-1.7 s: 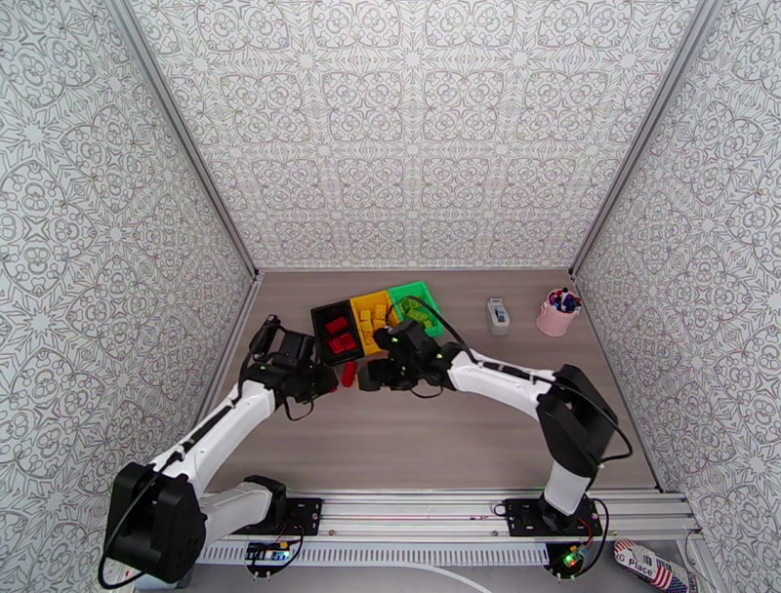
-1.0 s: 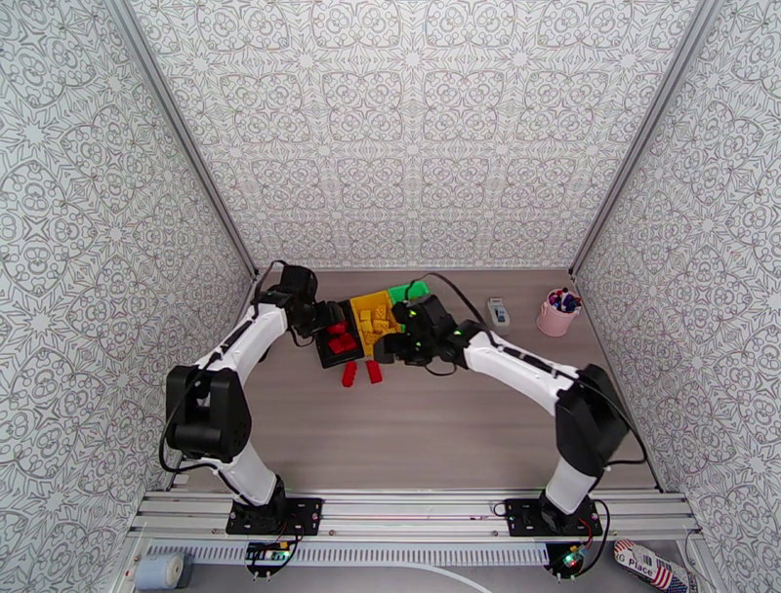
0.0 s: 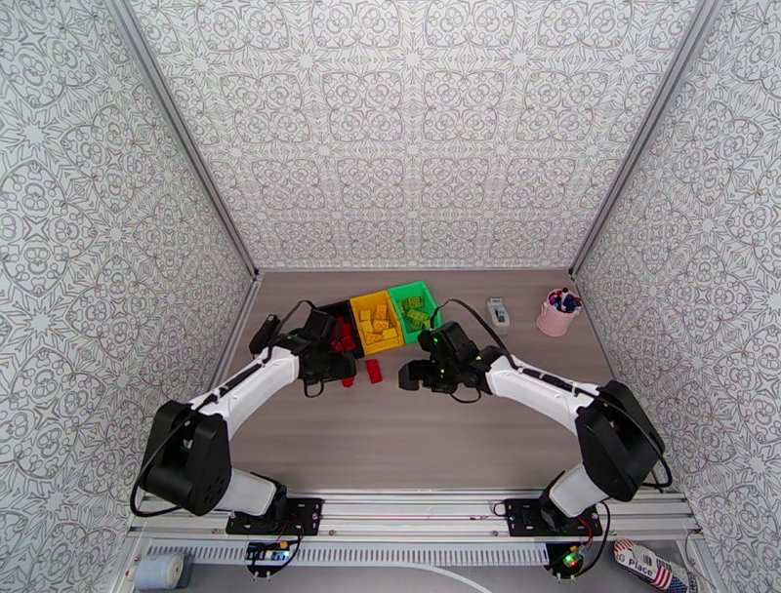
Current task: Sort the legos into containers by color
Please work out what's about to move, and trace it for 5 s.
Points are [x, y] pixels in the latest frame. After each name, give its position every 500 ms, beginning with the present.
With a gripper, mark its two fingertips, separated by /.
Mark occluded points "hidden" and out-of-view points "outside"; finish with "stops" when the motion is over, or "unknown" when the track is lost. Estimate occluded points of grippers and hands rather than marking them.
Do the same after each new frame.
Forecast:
red lego brick: [349, 373] [349, 373] [349, 373] [348, 380] [345, 375] [337, 351] [331, 332] hidden [331, 332] stops
left gripper: [355, 368]/[334, 368] [357, 372]/[339, 371] [357, 373]/[343, 372] [356, 380]/[342, 379] [352, 374]/[338, 374] [346, 345]/[328, 348] [344, 326]/[324, 331] [364, 347]/[343, 351] [388, 368]/[365, 371] [390, 371]/[365, 372] [383, 371]/[367, 372]
right gripper: [404, 377]/[448, 371] [402, 377]/[446, 371] [402, 377]/[445, 371] [388, 378]/[432, 372] [380, 376]/[424, 369] [385, 367]/[428, 360] [391, 361]/[434, 354] [404, 368]/[447, 363] [419, 373]/[463, 370] [426, 375]/[470, 371] [426, 376]/[470, 372]

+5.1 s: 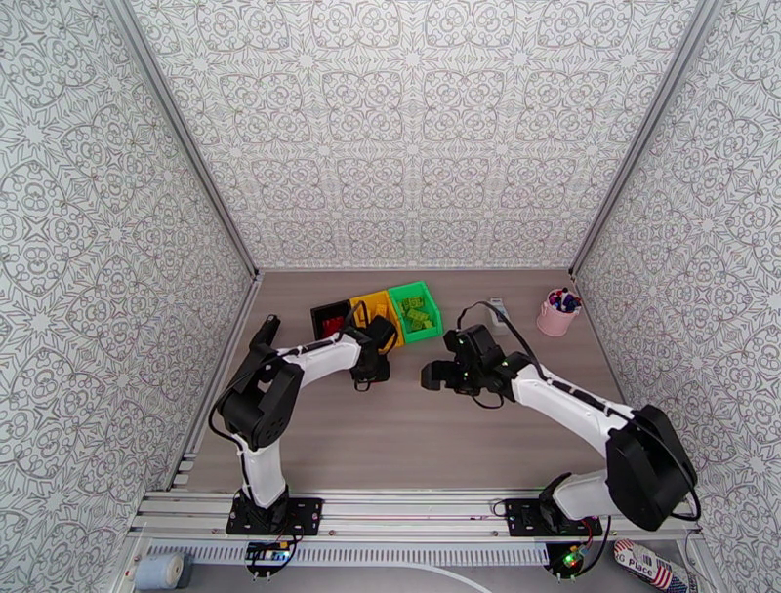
red lego brick: [373, 371] hidden hidden hidden [336, 329] stops
left gripper: [382, 371]/[367, 372] [386, 386]/[371, 386] [372, 381]/[359, 381] [345, 351]/[332, 353] [347, 323]/[325, 328] [336, 320]/[298, 327] [299, 317]/[255, 326] [299, 354]/[251, 360] [300, 348]/[253, 355] [301, 343]/[255, 349] [301, 338]/[256, 345]
right gripper: [426, 376]/[470, 372] [416, 386]/[460, 381] [388, 382]/[432, 376] [377, 370]/[420, 362] [398, 361]/[441, 355] [417, 354]/[461, 350] [478, 301]/[526, 305] [511, 326]/[563, 331] [511, 331]/[561, 336] [510, 335]/[560, 341] [510, 339]/[559, 345]

